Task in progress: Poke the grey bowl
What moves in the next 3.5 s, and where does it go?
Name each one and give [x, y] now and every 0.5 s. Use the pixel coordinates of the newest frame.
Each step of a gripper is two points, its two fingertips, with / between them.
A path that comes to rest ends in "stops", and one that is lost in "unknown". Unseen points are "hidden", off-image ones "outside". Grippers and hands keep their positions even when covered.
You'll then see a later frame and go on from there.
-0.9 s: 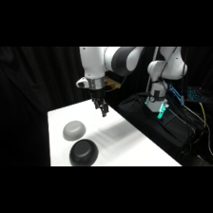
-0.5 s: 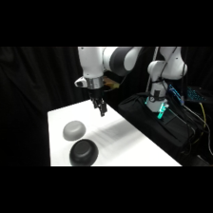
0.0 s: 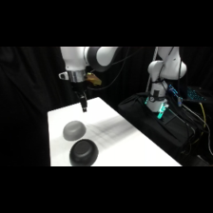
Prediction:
black robot gripper: [85, 111]/[81, 103] [69, 108]/[67, 101] [62, 108]/[62, 104] [66, 114]/[65, 113] [71, 123]/[71, 122] [73, 126]/[73, 125] [71, 123]/[71, 122] [70, 113]/[69, 112]

